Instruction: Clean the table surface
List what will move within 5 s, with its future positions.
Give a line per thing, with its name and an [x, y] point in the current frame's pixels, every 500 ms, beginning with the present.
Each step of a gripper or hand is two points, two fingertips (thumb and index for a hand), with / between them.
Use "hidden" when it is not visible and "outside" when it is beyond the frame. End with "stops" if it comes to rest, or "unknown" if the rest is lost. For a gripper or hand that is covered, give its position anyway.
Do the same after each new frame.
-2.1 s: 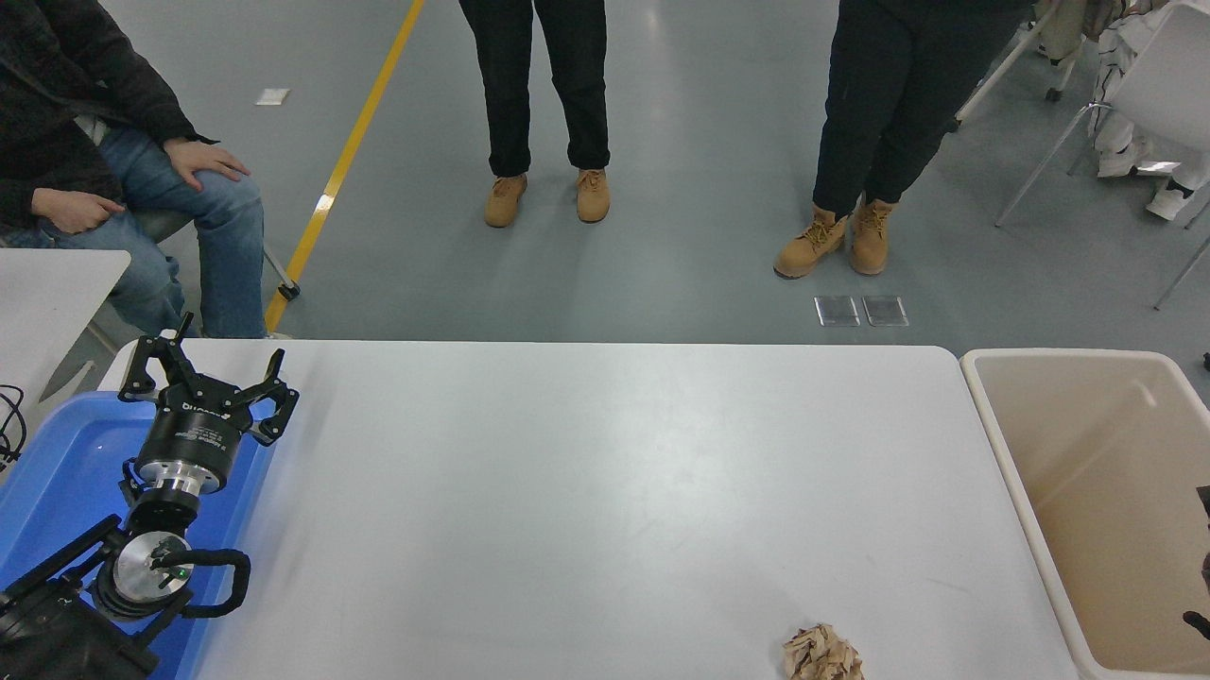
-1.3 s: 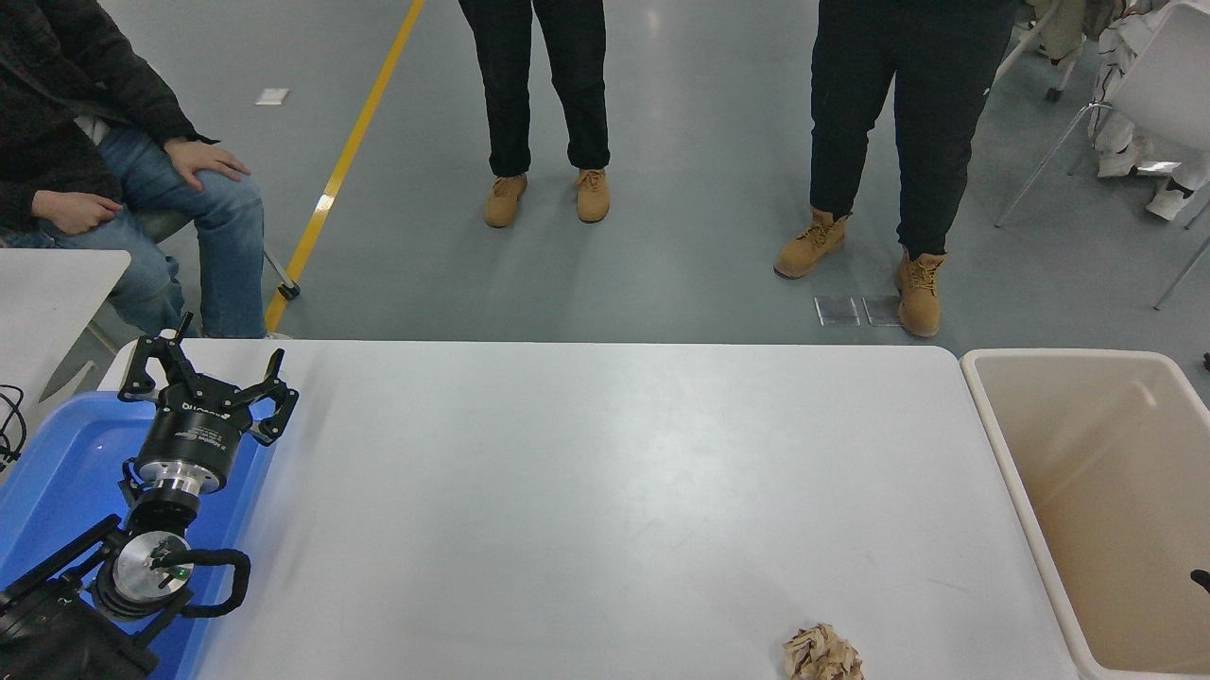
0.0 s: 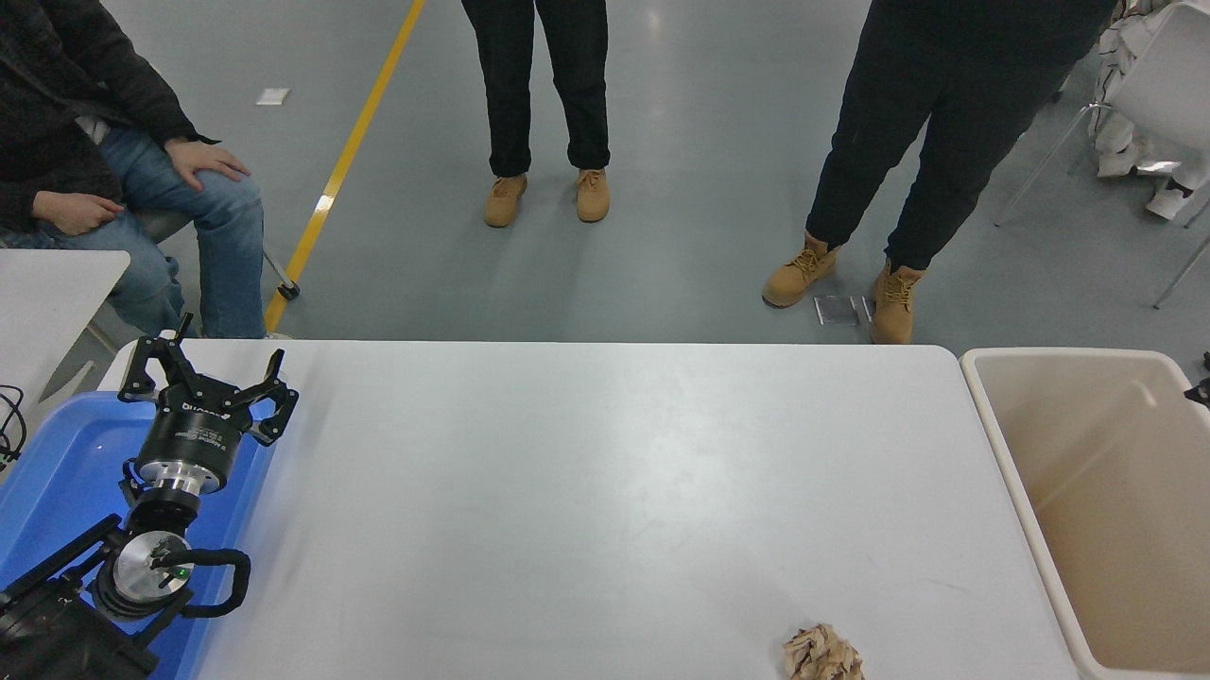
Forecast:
seated person's left hand: [125, 208]/[106, 219] [125, 208]/[106, 219] [124, 208]/[106, 219] [122, 207]/[105, 219] [114, 204]/[100, 216] [99, 193]/[89, 206] [109, 195]/[96, 204] stops
seated person's right hand: [199, 189]/[240, 178] [199, 189]/[240, 178] [173, 161]/[208, 155] [66, 45]/[76, 60] outside outside outside outside outside outside outside
robot's right gripper: [1197, 387]/outside [1187, 275]/[1198, 348] [1198, 232]/[1155, 309] [1143, 259]/[1077, 322] [1135, 276]/[1074, 337] [1077, 284]/[1079, 351] [994, 412]/[1047, 450] [989, 531]/[1058, 545] [918, 540]/[981, 537] [861, 604]/[916, 570] [820, 654]/[866, 602]

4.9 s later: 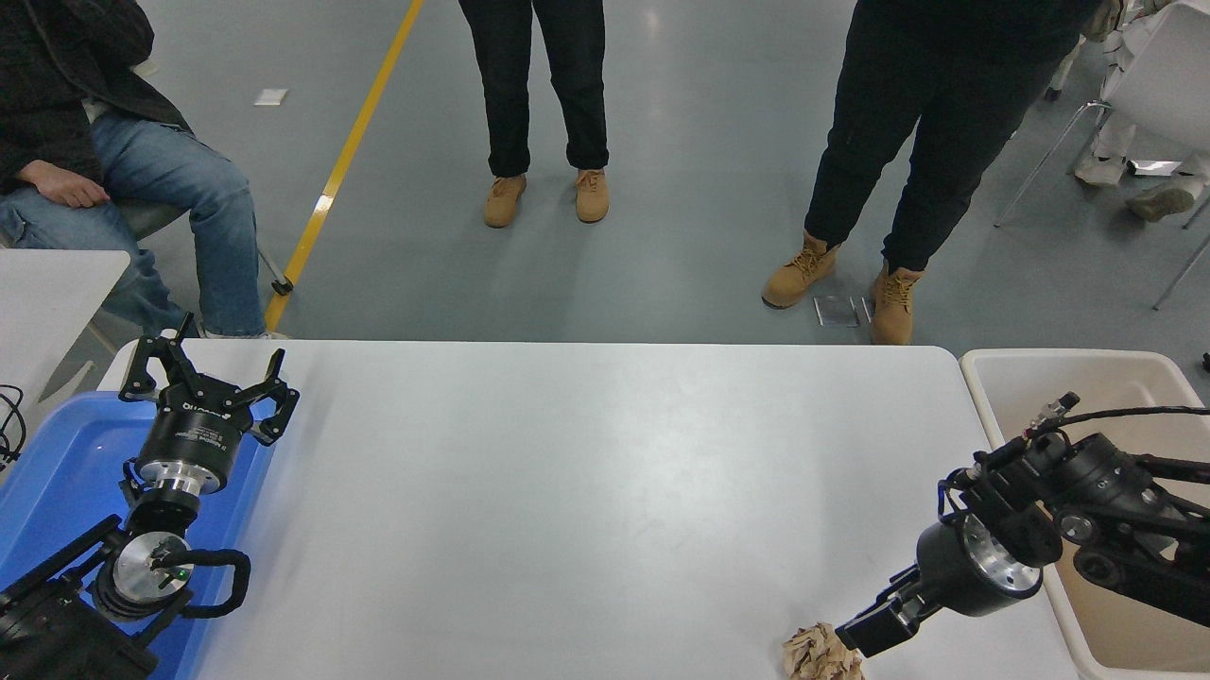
crumpled brown paper: [824, 659] [824, 659] [824, 659] [824, 659] [824, 659] [824, 659] [829, 658] [843, 638] [860, 562] [870, 439] [875, 344]
seated person's left hand: [110, 195]/[96, 204] [110, 195]/[96, 204] [110, 195]/[96, 204] [110, 195]/[96, 204] [110, 195]/[96, 204] [110, 195]/[96, 204] [110, 195]/[96, 204] [115, 187]/[109, 203] [113, 198]/[117, 217] [80, 218]/[86, 235] [70, 213]/[83, 232]
seated person's right hand: outside outside outside outside outside outside outside outside [127, 181]/[176, 177] [88, 211]/[135, 207] [65, 224]/[110, 219]
robot's right gripper: [830, 645]/[878, 596] [808, 675]/[849, 614] outside/[852, 636] outside/[830, 642] outside/[830, 634] outside/[832, 649] [813, 667]/[817, 661] [828, 641]/[828, 641] [850, 557]/[850, 557] [854, 437]/[854, 437] [841, 359]/[841, 359]

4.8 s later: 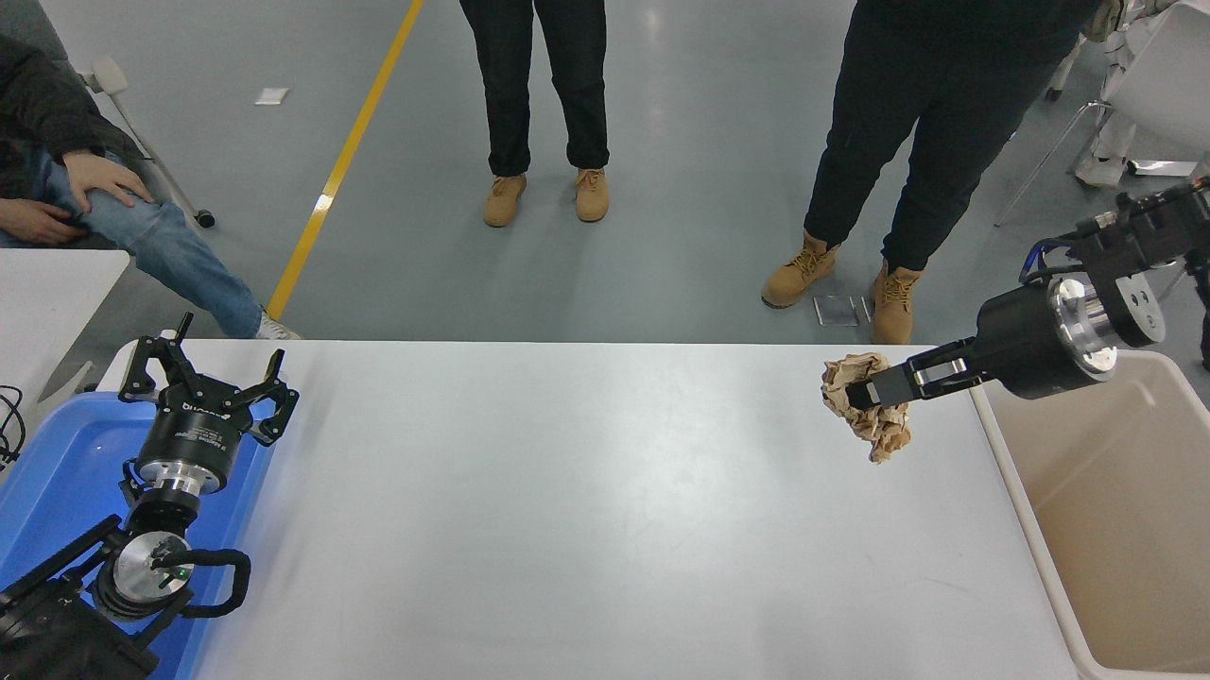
crumpled brown paper: [866, 402] [888, 262] [1011, 152] [1156, 131] [1189, 217] hidden [1208, 348] [1207, 397] [1203, 453] [1191, 471] [1149, 470]
seated person's right hand: [85, 210]/[132, 204] [37, 243]/[80, 239] [19, 233]/[52, 229] [32, 220]/[58, 216] [17, 209]/[53, 215] [8, 204]/[50, 215] stops
robot's right gripper: [848, 393]/[848, 393] [865, 263]/[865, 263] [997, 148]/[997, 148] [1144, 123]/[1144, 123] outside outside outside outside outside outside [1149, 460]/[1149, 460]

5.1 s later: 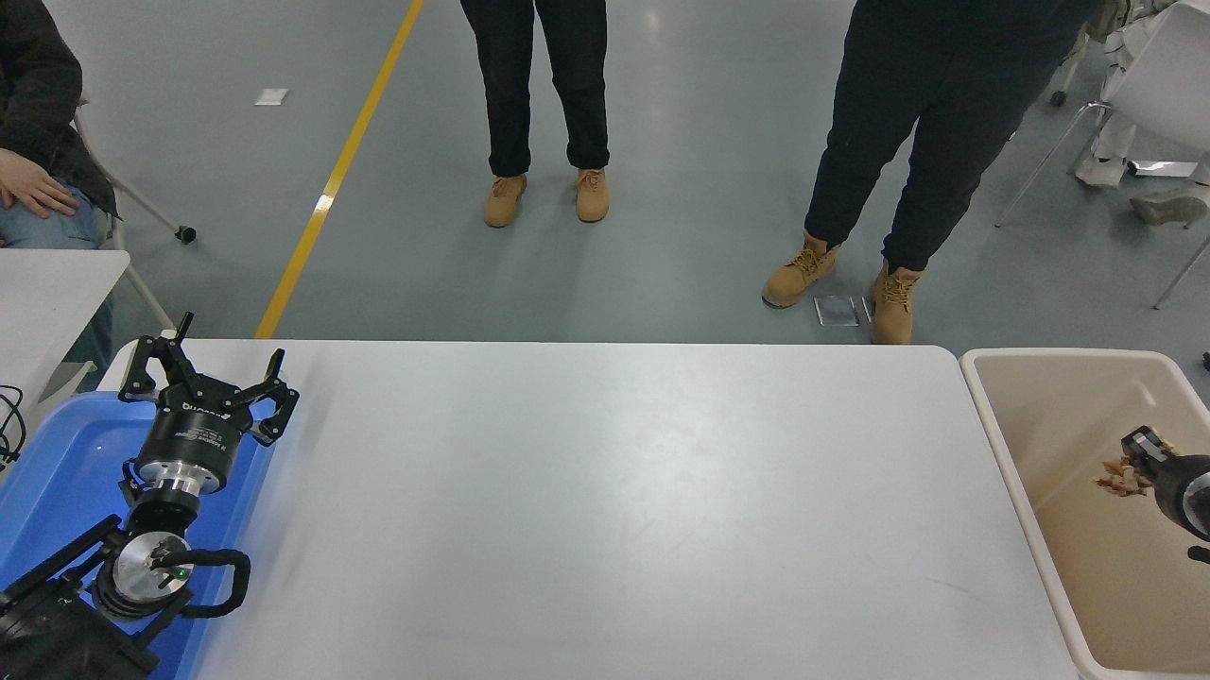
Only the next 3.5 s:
human hand with dark sleeve: outside outside outside outside outside outside [1179, 531]/[1160, 549] [1136, 535]/[1115, 552]
robot's right gripper: [1144, 461]/[1144, 461] [1143, 461]/[1155, 473] [1139, 447]/[1191, 499] [1142, 442]/[1198, 502] [1208, 376]/outside outside/[1192, 348] outside/[1156, 292] [1135, 215]/[1061, 275]

